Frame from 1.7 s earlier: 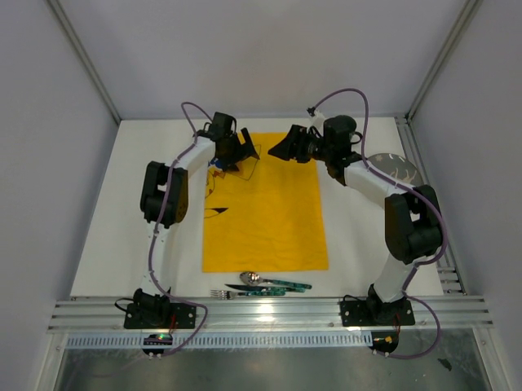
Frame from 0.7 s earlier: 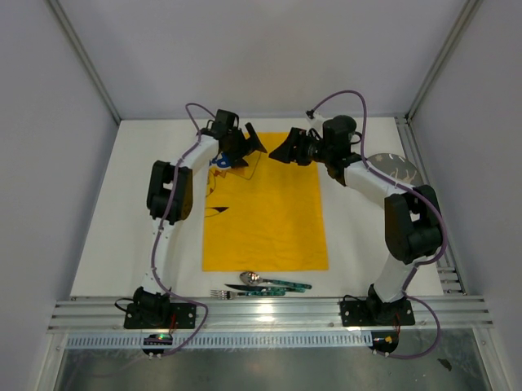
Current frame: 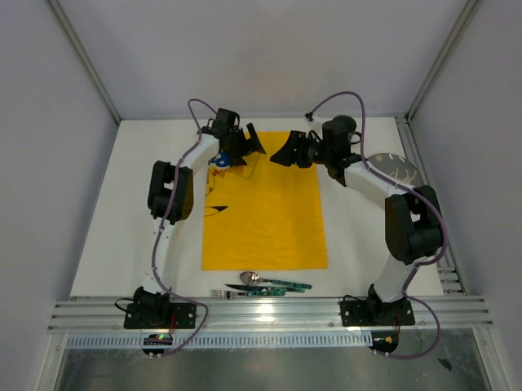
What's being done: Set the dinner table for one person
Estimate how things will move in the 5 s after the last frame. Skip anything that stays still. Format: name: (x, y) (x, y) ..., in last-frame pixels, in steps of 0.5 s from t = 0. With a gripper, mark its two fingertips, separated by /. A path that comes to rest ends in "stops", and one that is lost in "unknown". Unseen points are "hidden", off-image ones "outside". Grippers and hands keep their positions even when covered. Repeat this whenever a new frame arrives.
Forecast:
robot's left gripper: (245, 164)/(264, 153) (229, 163)/(248, 152) (231, 160)/(251, 149) (235, 161)/(255, 150) (252, 160)/(271, 150) (256, 161)/(275, 150) (243, 160)/(264, 152) (211, 155)/(236, 147) (198, 171)/(221, 159) stops
robot's right gripper: (271, 159)/(284, 160) (271, 159)/(283, 160) (271, 158)/(283, 159) (272, 161)/(285, 161) (274, 160)/(288, 159) (277, 161)/(291, 160) (291, 156)/(312, 156) (342, 154)/(370, 161) (368, 178)/(384, 198) (382, 188)/(391, 212) (395, 195)/(402, 221)

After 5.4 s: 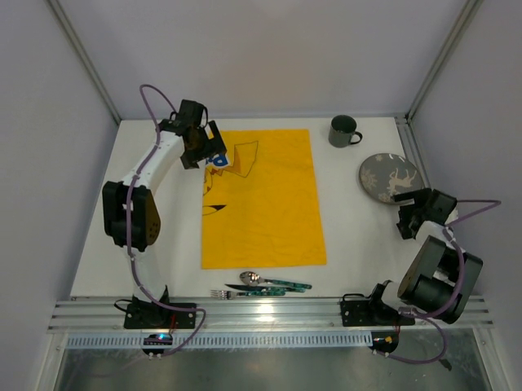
grey reindeer plate: (391, 178) (391, 178) (390, 178) (390, 178) (388, 174) (385, 170) (383, 168) (382, 167) (381, 166) (379, 163) (378, 162)
robot's left gripper: (199, 166)/(224, 155) (200, 166)/(224, 154) (201, 167)/(225, 155) (201, 150)/(225, 137) (199, 137)/(224, 123) (197, 134)/(222, 120) (194, 132)/(219, 117) (194, 132)/(219, 118) (194, 133)/(219, 119) (191, 136)/(217, 121) (192, 142)/(217, 127)
robot's right gripper: (393, 198)/(398, 223) (401, 193)/(404, 218) (404, 184)/(406, 209) (405, 180)/(408, 203) (405, 173)/(406, 195) (400, 182)/(401, 189) (397, 186)/(398, 189) (396, 185)/(396, 187) (396, 177)/(396, 186) (394, 178)/(394, 180) (392, 179)/(392, 181)

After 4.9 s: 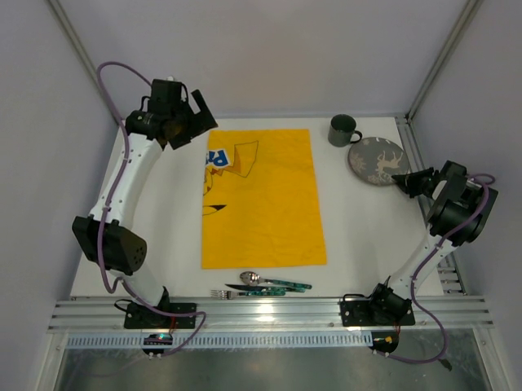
grey reindeer plate: (378, 161) (375, 166) (370, 177) (335, 169) (294, 175) (265, 191) (261, 192) (259, 192) stops
robot's left gripper: (191, 140)/(216, 125) (197, 143)/(222, 129) (203, 144)/(226, 129) (209, 157)/(232, 144) (206, 157)/(230, 145) (203, 158)/(228, 147) stops
robot's right gripper: (393, 178)/(394, 180) (387, 184)/(387, 185) (381, 195)/(381, 196) (359, 184)/(359, 185) (309, 186)/(309, 186) (286, 200)/(287, 200) (282, 199)/(282, 199) (281, 201)/(281, 201) (278, 201)/(279, 201) (272, 197)/(282, 207) (290, 190)/(304, 199)

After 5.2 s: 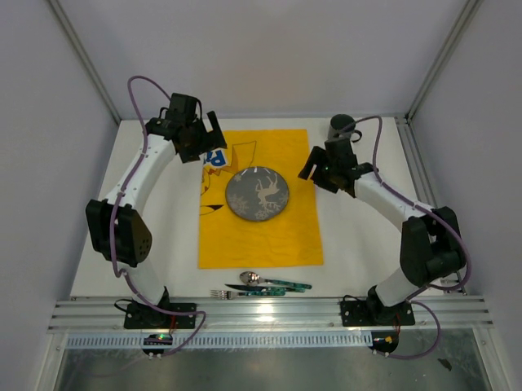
dark green mug: (343, 130) (343, 130) (343, 130) (343, 130) (343, 130) (343, 130) (342, 130) (340, 131) (337, 132) (337, 137) (339, 146)
robot's left gripper: (200, 158)/(226, 147) (201, 158)/(226, 147) (201, 159)/(226, 148) (201, 160)/(226, 149) (199, 165)/(224, 155) (193, 164)/(220, 154) (183, 160)/(211, 151) (180, 162)/(208, 152) (178, 163)/(207, 154) (182, 170)/(209, 160) (187, 174)/(214, 163)
robot's right gripper: (300, 176)/(318, 185) (340, 156)/(365, 167) (341, 129)/(363, 141) (335, 132)/(354, 145) (333, 120)/(349, 136) (338, 117)/(351, 136) (337, 129)/(349, 148) (339, 134)/(346, 144) (342, 142)/(343, 143) (343, 142)/(344, 143) (353, 154)/(355, 155)

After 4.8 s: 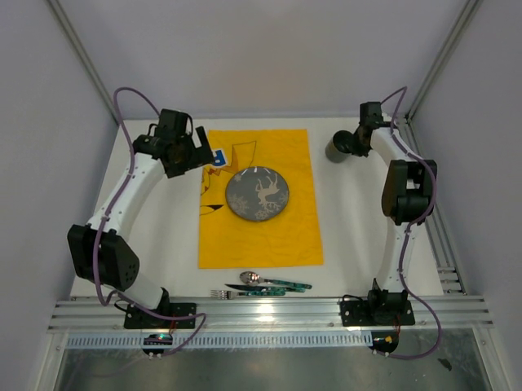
dark green mug: (340, 146) (335, 147) (318, 180) (311, 204) (305, 227) (297, 232) (293, 231) (290, 232) (281, 217) (279, 221) (293, 224)
robot's left gripper: (185, 172)/(212, 162) (188, 175)/(215, 165) (189, 175)/(215, 165) (195, 175)/(221, 165) (195, 177)/(220, 166) (193, 177)/(219, 166) (194, 177)/(219, 165) (195, 182)/(221, 171) stops
robot's right gripper: (350, 152)/(352, 153) (347, 150)/(348, 151) (328, 176)/(330, 176) (319, 233)/(320, 231) (314, 231)/(315, 230) (304, 227)/(305, 226) (307, 229)/(309, 228) (304, 239)/(306, 240) (292, 226)/(294, 227) (292, 222)/(294, 222) (306, 227)/(308, 226)

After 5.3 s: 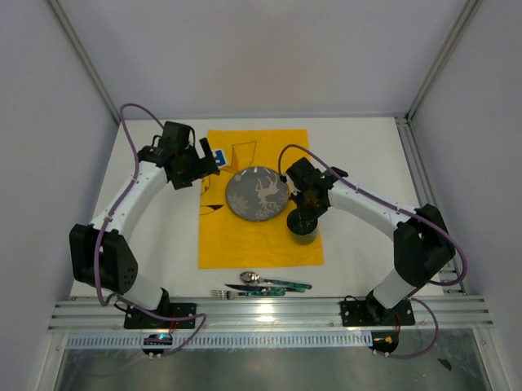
dark green mug: (303, 225) (295, 233) (299, 236) stops
robot's left gripper: (192, 183)/(218, 172) (193, 183)/(218, 171) (193, 182)/(218, 171) (192, 183)/(218, 171) (193, 183)/(218, 171) (195, 184)/(220, 173) (200, 186)/(224, 174) (202, 189)/(226, 178) (203, 195)/(227, 184) stops
robot's right gripper: (312, 218)/(314, 217) (303, 227)/(304, 226) (306, 229)/(308, 228) (307, 227)/(308, 225) (305, 233)/(316, 223) (301, 213)/(328, 201) (309, 222)/(339, 217) (289, 229)/(317, 244) (312, 251)/(333, 273) (302, 243)/(322, 265) (301, 240)/(321, 262)

